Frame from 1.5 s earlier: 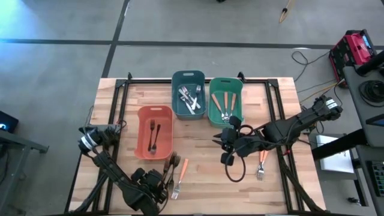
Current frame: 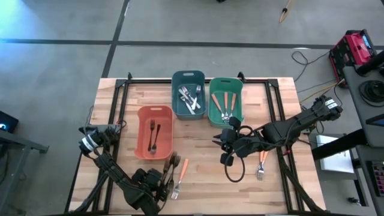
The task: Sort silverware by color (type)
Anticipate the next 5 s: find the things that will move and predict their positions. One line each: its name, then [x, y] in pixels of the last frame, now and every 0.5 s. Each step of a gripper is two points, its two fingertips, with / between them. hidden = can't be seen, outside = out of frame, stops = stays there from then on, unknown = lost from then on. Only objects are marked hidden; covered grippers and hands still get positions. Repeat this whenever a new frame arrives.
black fork: [163, 179] [161, 178] [158, 179] [154, 179] stops
black fork: [167, 171] [166, 171] [164, 172] [162, 173] [162, 174] [162, 175] [162, 175] [162, 175] [163, 177] [166, 181] [166, 181]
robot's left gripper: [156, 177]/[163, 183] [154, 178]/[160, 183] [152, 178]/[158, 184] [148, 179]/[153, 183] [152, 182]/[156, 187] [148, 182]/[151, 188] [151, 182]/[154, 188] [151, 179]/[154, 184] [152, 181]/[152, 182] stops

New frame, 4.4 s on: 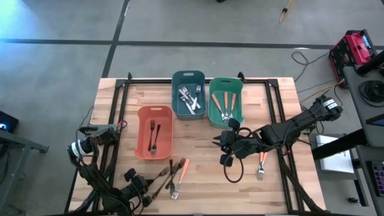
black fork: [153, 180] [152, 181] [157, 178] [160, 142] [154, 122] [152, 125] [155, 130] [157, 132] [156, 133] stops
robot's left gripper: [153, 181]/[153, 181] [153, 182]/[153, 182] [159, 178]/[159, 178] [159, 142]/[159, 142] [155, 124]/[155, 124] [150, 130]/[150, 130] [154, 129]/[154, 129] [155, 132]/[155, 132] [155, 132]/[156, 132] [157, 131]/[159, 132] [165, 123]/[166, 123]
robot's right gripper: [213, 142]/[213, 139] [213, 142]/[213, 139] [213, 142]/[213, 140] [213, 143]/[213, 140] [213, 142]/[213, 139] [213, 141]/[213, 138] [212, 140]/[213, 138] [212, 140]/[213, 138] [212, 140]/[213, 138] [211, 134]/[211, 131] [209, 124]/[210, 122]

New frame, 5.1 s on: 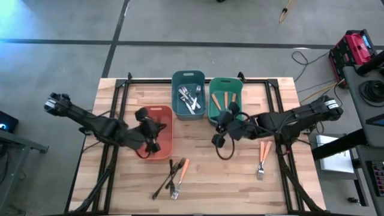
orange-handled fork: [263, 160] [263, 160] [263, 160] [263, 160] [263, 160] [263, 160] [263, 160] [260, 159] [256, 157] [249, 156] [225, 155]
robot's left gripper: [167, 124]/[167, 124] [165, 136]/[165, 136] [164, 127]/[164, 127] [164, 127]/[164, 127] [165, 125]/[165, 125] stops
robot's right gripper: [209, 121]/[210, 119] [214, 121]/[215, 120] [246, 136]/[247, 135] [255, 144]/[257, 143] [259, 148]/[262, 147] [259, 149]/[266, 146] [257, 150]/[264, 148] [253, 151]/[258, 149] [253, 150]/[255, 150] [246, 150]/[248, 149] [216, 147]/[217, 146]

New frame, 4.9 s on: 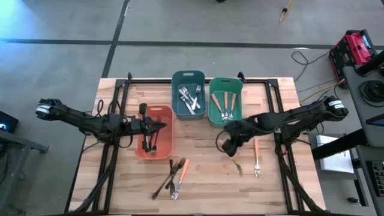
orange-handled fork: [231, 157] [202, 146] [200, 154] [199, 155] [200, 149] [198, 139] [198, 132] [206, 120] [215, 106] [223, 95] [221, 99]
robot's left gripper: [166, 124]/[166, 124] [178, 140]/[178, 142] [198, 150]/[195, 158] [205, 159]/[201, 166] [206, 151]/[206, 152] [203, 134]/[203, 135] [202, 131]/[202, 132] [198, 127]/[200, 136] [173, 107]/[177, 116] [161, 102]/[166, 110] [161, 102]/[166, 110]
robot's right gripper: [225, 149]/[226, 148] [201, 143]/[200, 140] [200, 154]/[198, 151] [200, 154]/[198, 152] [199, 154]/[197, 150] [193, 138]/[193, 130] [193, 129]/[193, 128] [195, 124]/[195, 123] [210, 88]/[211, 87] [219, 88]/[220, 88] [219, 95]/[219, 95]

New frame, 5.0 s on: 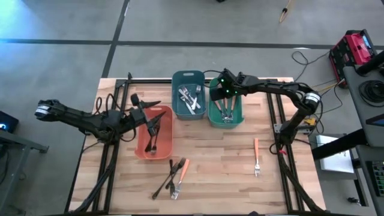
robot's left gripper: [161, 102]/[166, 110] [161, 102]/[165, 110] [161, 102]/[165, 110] [161, 102]/[165, 110] [161, 102]/[165, 110] [161, 102]/[165, 110] [162, 104]/[166, 112] [174, 127]/[175, 137] [174, 146]/[177, 156] [166, 173]/[168, 182] [162, 181]/[166, 190]
robot's right gripper: [219, 95]/[219, 95] [217, 95]/[218, 95] [217, 95]/[218, 95] [218, 96]/[219, 96] [218, 97]/[220, 96] [217, 96]/[221, 95] [213, 99]/[216, 96] [213, 119]/[216, 115] [214, 123]/[216, 119] stops

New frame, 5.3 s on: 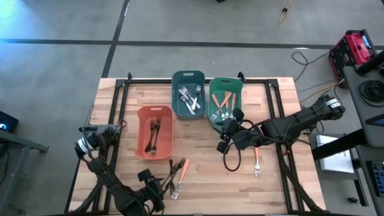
black fork: [166, 181] [166, 181] [164, 179] [163, 178] [162, 178] [161, 177] [159, 177] [156, 179] [152, 180] [154, 178] [153, 177]
robot's left gripper: [164, 180]/[168, 188] [165, 177]/[169, 185] [161, 176]/[165, 183] [162, 176]/[165, 181] [163, 177]/[163, 177] [161, 178]/[161, 178] [158, 179]/[158, 179] [155, 181]/[155, 181] [150, 183]/[150, 183] [152, 179]/[152, 179] [152, 178]/[152, 178]

